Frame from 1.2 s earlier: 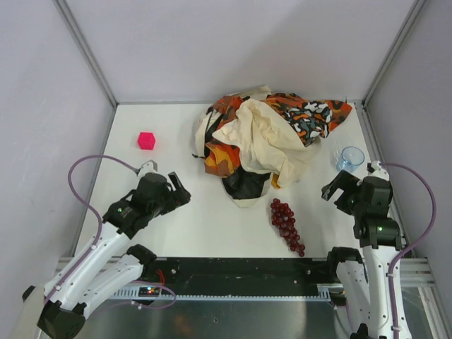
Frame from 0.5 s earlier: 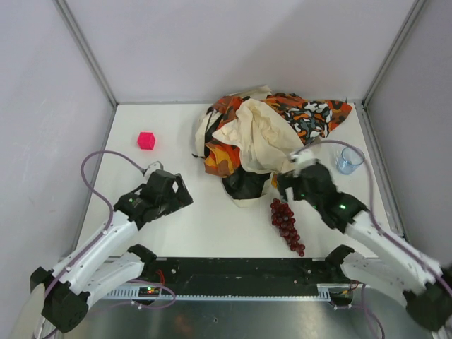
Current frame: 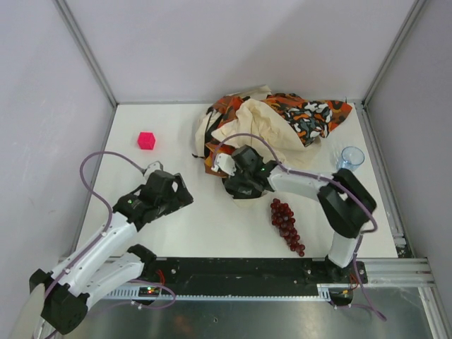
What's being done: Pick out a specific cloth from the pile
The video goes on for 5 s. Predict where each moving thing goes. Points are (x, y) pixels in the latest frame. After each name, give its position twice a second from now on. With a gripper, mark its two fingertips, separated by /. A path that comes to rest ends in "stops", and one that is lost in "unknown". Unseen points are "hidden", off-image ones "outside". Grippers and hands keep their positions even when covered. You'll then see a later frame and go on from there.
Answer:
yellow cloth: hidden (255, 157) (252, 154) (254, 154) (255, 154) (252, 158) (193, 160) (146, 169) (176, 191) (182, 198) (180, 196)
cream cloth: (267, 138) (266, 126) (271, 121) (277, 125) (284, 126) (284, 128) (284, 133) (285, 137) (286, 135) stops
black cloth: (245, 183) (241, 155) (235, 124) (235, 114) (242, 112) (243, 115) (242, 125) (242, 136) (244, 142) (246, 143) (248, 144)
orange and brown camouflage cloth: (222, 138) (219, 130) (216, 118) (222, 104) (229, 101) (230, 102) (230, 108) (226, 116) stops
orange, black and white patterned cloth: (309, 116) (311, 110) (315, 106) (321, 105) (325, 105) (325, 105) (323, 105) (321, 106) stops
left gripper: (179, 174)/(192, 201) (180, 174)/(194, 200) (201, 161)/(211, 188) (239, 140)/(243, 165) (252, 138)/(253, 154) (236, 137)/(236, 144) (177, 136)/(178, 146) (131, 153)/(133, 164) (153, 170)/(153, 178) (160, 167)/(169, 182) (135, 150)/(161, 179)
right gripper: (230, 184)/(247, 193) (231, 155)/(241, 161) (236, 117)/(243, 124) (253, 99)/(257, 108) (267, 99)/(268, 108) (267, 101)/(268, 111) (264, 107)/(266, 118) (248, 113)/(252, 128) (245, 136)/(255, 147) (277, 165)/(292, 169) (314, 172)/(330, 183)

